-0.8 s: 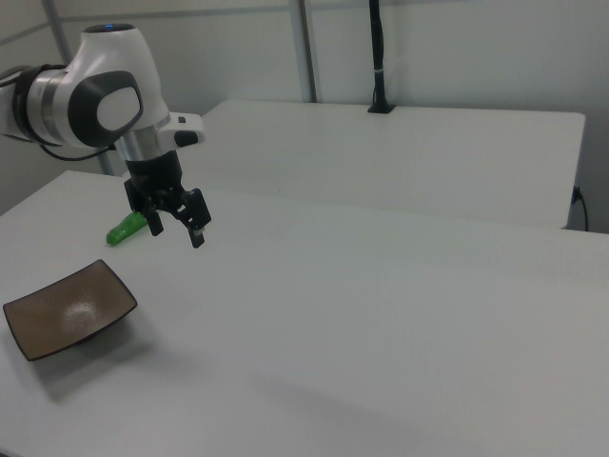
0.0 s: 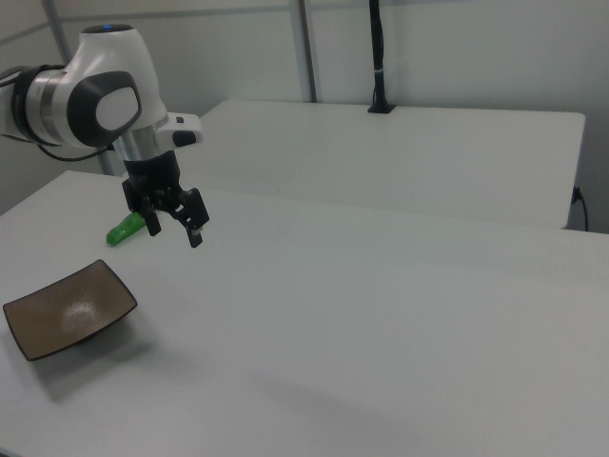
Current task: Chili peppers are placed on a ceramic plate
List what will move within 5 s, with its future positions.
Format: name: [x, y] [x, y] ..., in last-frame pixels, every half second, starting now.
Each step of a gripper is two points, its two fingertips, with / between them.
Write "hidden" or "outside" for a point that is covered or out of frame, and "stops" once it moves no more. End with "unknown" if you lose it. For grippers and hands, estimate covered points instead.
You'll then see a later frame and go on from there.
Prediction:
gripper: [196, 243]/[159, 233] [184, 239]/[146, 230] [167, 215]/[128, 207] [163, 192]/[129, 180] [151, 194]/[121, 179] [150, 213]/[125, 197] [146, 229]/[122, 214] [145, 228]/[121, 213] [149, 228]/[128, 215] [143, 228]/[134, 223] [143, 220]/[134, 215]

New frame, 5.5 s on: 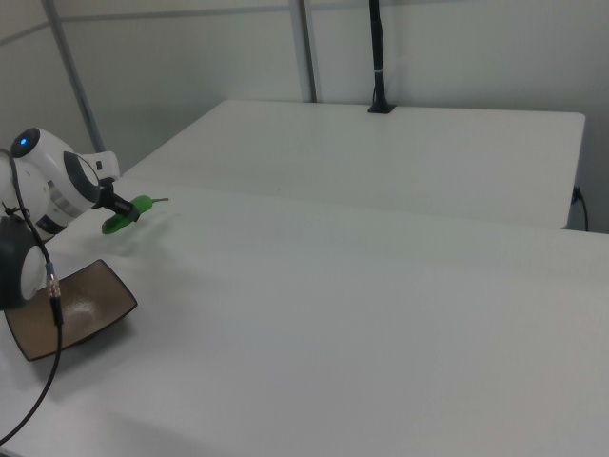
green chili pepper: [128, 214] [123, 218] [106, 226] [93, 243] [88, 274] [83, 306] stops
gripper: [138, 217]/[128, 213] [132, 222]/[122, 218] [123, 221]/[112, 217] [101, 239]/[89, 236] [89, 251]/[77, 248] [89, 258]/[70, 255] [93, 262]/[60, 261] [130, 255]/[93, 255] [171, 242]/[135, 234] [190, 244]/[153, 233] [195, 247]/[158, 235]

